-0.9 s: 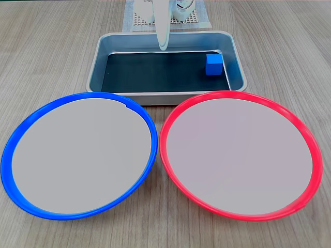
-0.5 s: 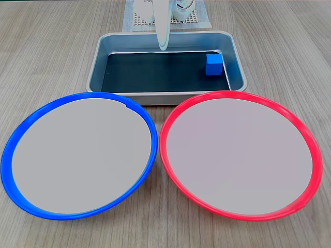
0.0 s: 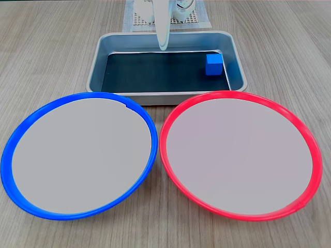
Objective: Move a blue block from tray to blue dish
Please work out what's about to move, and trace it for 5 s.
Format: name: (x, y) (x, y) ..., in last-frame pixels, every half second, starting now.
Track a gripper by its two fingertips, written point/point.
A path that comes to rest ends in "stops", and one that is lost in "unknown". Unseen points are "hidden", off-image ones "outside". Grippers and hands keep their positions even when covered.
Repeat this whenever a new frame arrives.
blue block: (214, 65) (214, 65) (214, 65) (214, 64) (213, 63) (212, 63) (189, 66) (131, 77) (95, 120) (87, 156) (88, 163)
white robot gripper: (163, 46)/(163, 50) (172, 41)/(172, 46) (182, 35)/(180, 42) (191, 34)/(189, 41) (199, 49)/(197, 48) (208, 64)/(205, 56) (191, 77)/(186, 65) (137, 89)/(126, 75) (106, 132)/(92, 116) (115, 147)/(82, 133) outside

